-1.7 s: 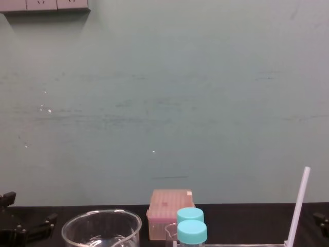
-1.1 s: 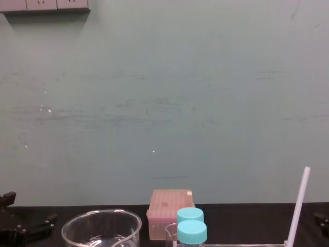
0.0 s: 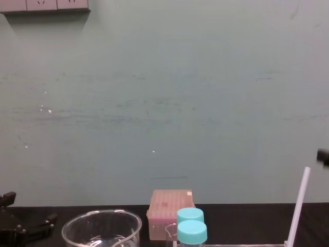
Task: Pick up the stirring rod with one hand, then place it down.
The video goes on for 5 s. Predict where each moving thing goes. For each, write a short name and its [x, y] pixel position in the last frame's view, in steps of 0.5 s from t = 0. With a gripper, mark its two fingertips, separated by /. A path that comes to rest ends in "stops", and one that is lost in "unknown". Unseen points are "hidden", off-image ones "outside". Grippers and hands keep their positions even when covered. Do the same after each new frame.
white stirring rod: [293, 233] [293, 233] [293, 233] [293, 233] [293, 233] [293, 233] [293, 233] [293, 232] [293, 219] [292, 181] [288, 147]
right black gripper: [319, 155]/[328, 167] [315, 152]/[328, 176] [303, 166]/[319, 189] [289, 184]/[306, 203] [283, 190]/[301, 207] [282, 192]/[300, 207] [285, 194]/[299, 204] [290, 197]/[295, 201] [291, 184]/[294, 186] [289, 144]/[292, 146] [284, 108]/[288, 110]

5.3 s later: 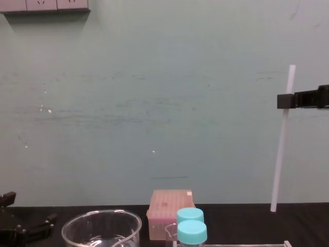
right black gripper: [279, 101]/[282, 102] [275, 101]/[278, 102] [273, 104]/[276, 104] [272, 107]/[275, 107] [272, 107]/[275, 107] [272, 107]/[275, 107] [272, 107]/[275, 107] [272, 107]/[275, 107] [272, 107]/[275, 107] [272, 106]/[275, 107] [274, 102]/[277, 103]

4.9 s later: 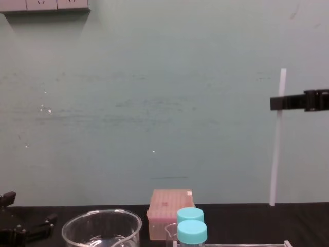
white stirring rod: [278, 137] [289, 135] [291, 142] [288, 158] [286, 181] [284, 200] [278, 216] [275, 224] [274, 228] [272, 230] [266, 232]
right black gripper: [272, 104]/[275, 104] [282, 94]/[285, 95] [284, 99]/[287, 99] [280, 115]/[283, 114] [276, 140]/[279, 139] [273, 163]/[276, 161] [267, 181]/[269, 179] [263, 190]/[266, 187] [262, 194]/[265, 191] [258, 197]/[268, 191] [254, 200]/[268, 189]

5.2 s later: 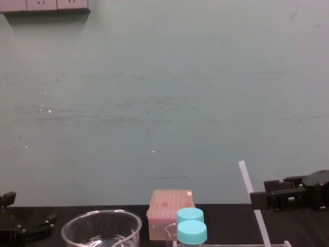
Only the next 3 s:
right black gripper: [252, 201]/[266, 188] [252, 189]/[267, 177] [262, 148]/[289, 139] [272, 107]/[310, 101] [279, 129]/[319, 124] [282, 137]/[322, 132] [282, 136]/[321, 132]

